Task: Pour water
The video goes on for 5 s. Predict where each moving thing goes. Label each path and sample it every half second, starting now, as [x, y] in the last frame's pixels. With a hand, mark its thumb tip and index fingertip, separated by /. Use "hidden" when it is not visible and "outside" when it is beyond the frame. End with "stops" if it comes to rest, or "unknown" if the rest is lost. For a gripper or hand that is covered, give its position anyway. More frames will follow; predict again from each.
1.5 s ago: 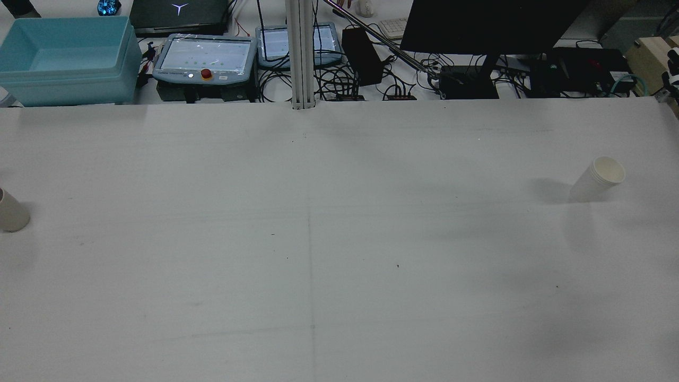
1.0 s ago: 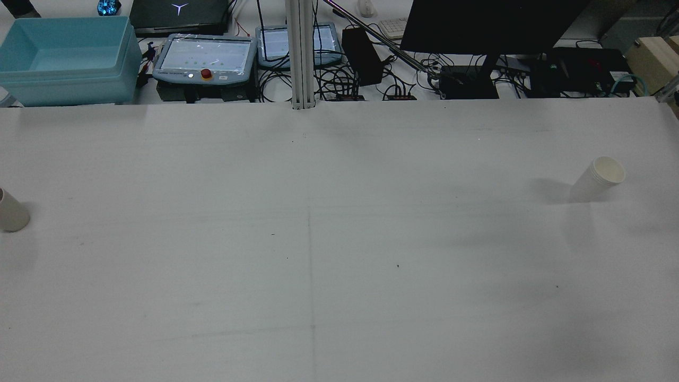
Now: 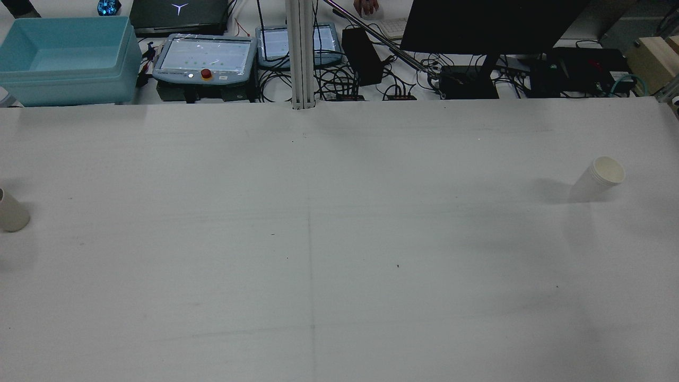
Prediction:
beige mug: [7, 210] [7, 210] [7, 210] [7, 210] [7, 210] [7, 210] [8, 208] [10, 204] [8, 199] [4, 194] [4, 191]
left robot hand: outside outside outside outside outside outside [5, 221]/[18, 165] [16, 221]/[24, 180] [17, 213]/[23, 183] [12, 200]/[18, 176] [13, 195]/[17, 173]

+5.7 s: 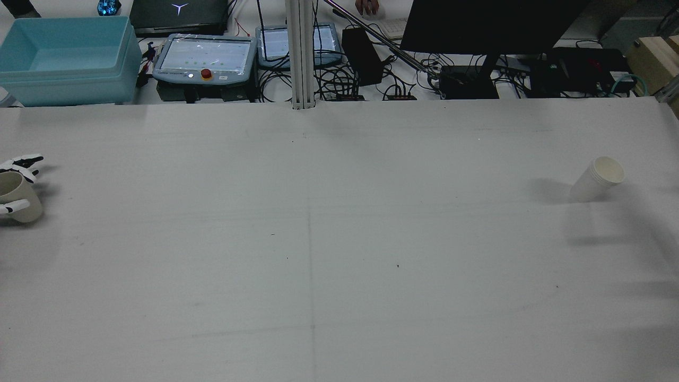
beige mug: [16, 197] [21, 197] [26, 197] [31, 190] [32, 186] [30, 186] [24, 188] [28, 182] [52, 165] [115, 178] [178, 196]
white paper cup: [597, 179] [597, 179] [597, 179] [597, 179] [597, 179] [592, 177] [579, 172] [576, 163] [575, 131] [564, 58] [496, 9]
left robot hand: [30, 203]/[34, 181] [38, 204]/[44, 184] [47, 205]/[53, 186] [50, 199]/[57, 178] [52, 196]/[57, 174] [50, 195]/[55, 174] [44, 197]/[50, 177] [49, 192]/[55, 171] [74, 179]/[81, 156] [134, 196]/[143, 172] [195, 218]/[206, 194]
right robot hand: outside outside [648, 184]/[627, 152] [645, 184]/[622, 154] [623, 189]/[605, 157] [592, 191]/[580, 161] [561, 186]/[556, 165] [559, 178]/[553, 165] [562, 152]/[551, 141] [552, 80]/[534, 71] [489, 30]/[472, 21]
human hand: [379, 6]/[373, 14] [379, 6]/[371, 13] [380, 6]/[369, 13] [380, 6]/[369, 13] [380, 6]/[369, 13] [380, 6]/[369, 13] [380, 6]/[369, 13] [380, 6]/[369, 13] [377, 6]/[367, 12] [362, 1]/[351, 7] [356, 3]/[345, 12]

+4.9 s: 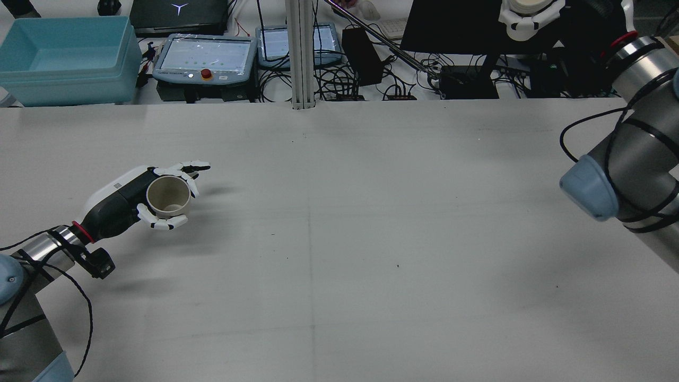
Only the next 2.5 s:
beige mug: [169, 197] [204, 192] [236, 190] [260, 193] [236, 192] [180, 184]
white paper cup: [527, 8] [404, 12] [333, 68] [314, 107] [407, 96] [571, 72]
left robot hand: [187, 220]/[197, 195] [220, 214]/[230, 192] [251, 212]/[261, 190] [275, 216]/[286, 194] [252, 214]/[263, 192] [198, 204]/[208, 183]
right robot hand: [520, 25]/[502, 18] [398, 44]/[383, 29] [336, 102]/[322, 82] [322, 143]/[309, 116] [406, 131]/[392, 109] [552, 104]/[539, 92]

